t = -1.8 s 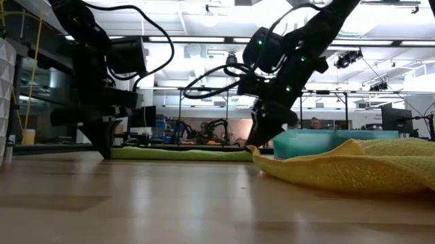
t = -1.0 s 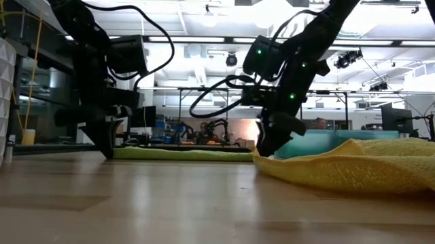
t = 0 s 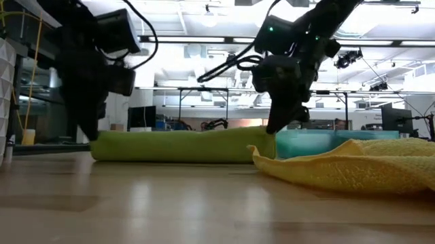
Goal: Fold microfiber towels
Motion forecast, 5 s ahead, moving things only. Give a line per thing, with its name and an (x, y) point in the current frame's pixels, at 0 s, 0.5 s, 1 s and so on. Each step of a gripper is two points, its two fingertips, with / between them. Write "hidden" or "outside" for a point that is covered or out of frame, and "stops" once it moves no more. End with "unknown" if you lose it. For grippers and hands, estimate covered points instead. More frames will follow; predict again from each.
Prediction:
green microfiber towel: (184, 146) (191, 144) (195, 146) (196, 148) (196, 152) (196, 152) (196, 152) (196, 152) (195, 152) stops
robot's left gripper: (93, 140)/(93, 140) (116, 138)/(116, 138) (128, 141)/(128, 141) (131, 142)/(132, 143) (130, 133)/(135, 134) (142, 135)/(143, 135) (139, 151)/(139, 151) (138, 153)/(138, 153) (137, 154)/(137, 154) (137, 154)/(137, 154) (128, 159)/(128, 159)
robot's right gripper: (270, 134)/(270, 134) (266, 136)/(266, 136) (265, 142)/(265, 142) (262, 145)/(264, 145) (253, 138)/(266, 142) (244, 131)/(245, 132) (252, 153)/(252, 153) (226, 125)/(226, 125) (239, 145)/(239, 145) (251, 150)/(251, 150) (253, 161)/(253, 161)

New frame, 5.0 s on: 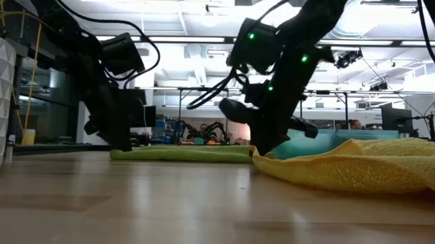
green microfiber towel: (192, 154) (198, 156) (200, 156) (200, 156) (201, 156) (202, 156) (203, 156) (222, 154) (245, 152) (250, 147) (245, 146)
robot's left gripper: (128, 159)/(128, 159) (123, 160)/(123, 160) (132, 154)/(132, 154) (139, 145)/(139, 145) (129, 145)/(129, 145) (108, 158)/(108, 158) (112, 163)/(112, 163) (113, 163)/(113, 163) (148, 140)/(148, 140) (149, 138)/(149, 138) (151, 166)/(151, 166)
robot's right gripper: (253, 161)/(253, 161) (275, 162)/(275, 162) (301, 137)/(301, 137) (311, 120)/(311, 120) (298, 133)/(314, 150) (276, 147)/(298, 170) (268, 149)/(292, 172) (281, 155)/(292, 164) (321, 140)/(321, 141) (312, 114)/(312, 115) (301, 108)/(301, 108)

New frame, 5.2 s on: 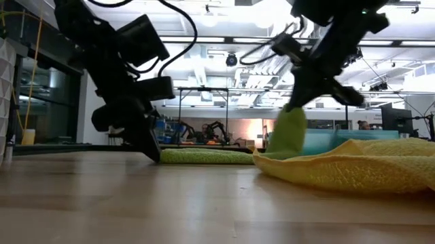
green microfiber towel: (243, 147) (230, 145) (221, 145) (220, 144) (219, 148) (218, 151) (218, 151) (218, 151) (218, 151) (219, 151) (233, 131)
robot's left gripper: (161, 163)/(161, 163) (165, 161)/(165, 161) (168, 160)/(168, 160) (175, 154)/(175, 154) (175, 154)/(175, 154) (168, 120)/(168, 120) (166, 124)/(166, 124) (166, 128)/(166, 128) (163, 167)/(163, 167) (172, 166)/(172, 166) (153, 149)/(153, 149)
robot's right gripper: (288, 113)/(288, 113) (232, 114)/(232, 114) (201, 122)/(201, 122) (196, 120)/(196, 120) (182, 103)/(193, 116) (244, 104)/(258, 114) (256, 131)/(273, 146) (250, 139)/(274, 160) (241, 145)/(264, 167) (240, 149)/(256, 166) (250, 132)/(250, 132)

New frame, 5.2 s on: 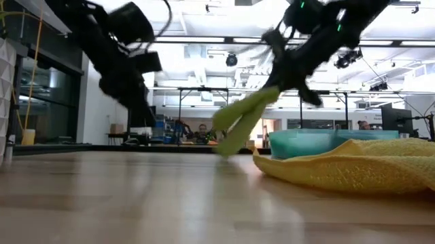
green microfiber towel: (243, 119) (306, 70) (320, 75) (335, 80) (352, 46) (385, 58) (395, 101) (383, 115) (370, 114) (363, 120) (358, 133)
robot's left gripper: (155, 124)/(155, 124) (163, 108)/(163, 108) stops
robot's right gripper: (260, 98)/(260, 98) (312, 49)/(312, 49) (339, 60)/(339, 60) (344, 68)/(344, 68) (350, 25)/(350, 25) (386, 29)/(386, 29) (396, 80)/(396, 80) (361, 99)/(361, 99) (359, 98)/(359, 98) (358, 111)/(358, 111) (351, 125)/(350, 125)

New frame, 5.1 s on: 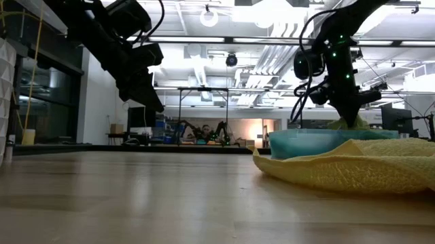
green microfiber towel: (358, 136) (358, 136) (360, 144) stops
robot's left gripper: (163, 111)/(163, 111) (163, 111)/(163, 111) (163, 111)/(163, 111) (175, 75)/(175, 75) (167, 17)/(167, 17) (186, 40)/(185, 34) (234, 131)/(241, 121) (251, 159)/(264, 148) (232, 146)/(247, 132) (239, 169)/(258, 150) (247, 174)/(266, 155)
robot's right gripper: (350, 126)/(350, 126) (352, 130)/(347, 128) (348, 123)/(340, 115) (292, 76)/(299, 81) (259, 27)/(262, 44) (283, 40)/(283, 59) (281, 49)/(285, 65) (281, 49)/(285, 65) (282, 52)/(286, 67) stops

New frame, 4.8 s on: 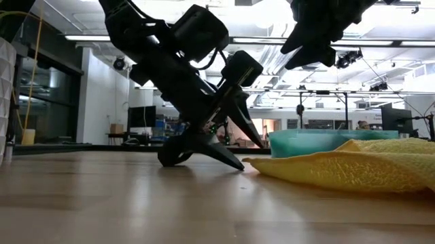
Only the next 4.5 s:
yellow microfiber towel: (359, 167) (360, 167) (318, 157) (276, 147) (258, 145) (256, 146) (253, 146) (248, 148) stops
robot's left gripper: (243, 177)/(262, 158) (258, 165)/(275, 146) (262, 148)/(263, 148) (231, 92)/(231, 92) (229, 89)/(229, 89) (229, 100)/(229, 100) (212, 109)/(212, 109) (188, 121)/(188, 121) (194, 119)/(194, 119) (199, 117)/(199, 117)
robot's right gripper: (282, 54)/(286, 68) (280, 56)/(285, 68) (280, 55)/(285, 69) (268, 43)/(272, 57) (261, 96)/(262, 103) (269, 146)/(265, 144) (266, 137)/(270, 130) (276, 120)/(282, 117) (253, 143)/(249, 134) (241, 139)/(240, 127)

